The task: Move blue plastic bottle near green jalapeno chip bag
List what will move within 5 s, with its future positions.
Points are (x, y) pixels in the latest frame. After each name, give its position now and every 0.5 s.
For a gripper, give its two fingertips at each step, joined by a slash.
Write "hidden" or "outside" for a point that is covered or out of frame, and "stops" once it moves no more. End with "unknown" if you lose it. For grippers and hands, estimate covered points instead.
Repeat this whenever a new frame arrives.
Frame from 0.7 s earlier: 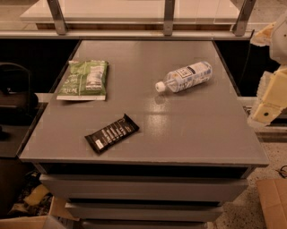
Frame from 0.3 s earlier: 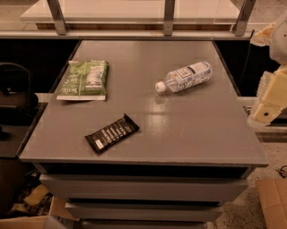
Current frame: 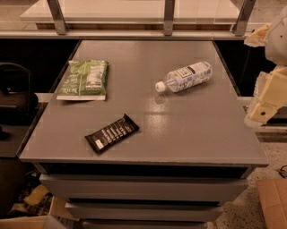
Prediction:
clear plastic bottle with blue label: (186, 78) (186, 78) (186, 78) (186, 78) (186, 78) (186, 78) (186, 78) (186, 78) (186, 78) (190, 83) (192, 85)
robot gripper: (245, 42)/(249, 125) (221, 46)/(234, 124) (205, 50)/(224, 123) (193, 54)/(216, 122) (182, 57)/(209, 121) (180, 58)/(211, 116) (179, 59)/(214, 111) (179, 60)/(215, 108) (180, 64)/(212, 106) (183, 70)/(209, 103) (187, 72)/(205, 98)

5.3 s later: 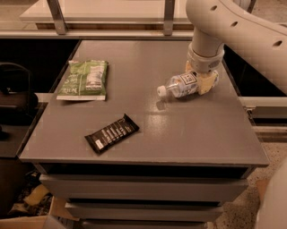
clear plastic bottle with blue label: (190, 84) (190, 76) (189, 71) (187, 68) (179, 65) (167, 64) (157, 65) (147, 68) (137, 72) (131, 74) (126, 76)
robot gripper: (188, 72)/(202, 94) (189, 63)/(203, 87) (187, 57)/(202, 83) (185, 54)/(200, 80) (177, 51)/(191, 77) (164, 50)/(181, 75) (153, 53)/(171, 76) (143, 57)/(161, 78) (133, 61)/(152, 80) (126, 64)/(146, 82) (121, 66)/(142, 83)

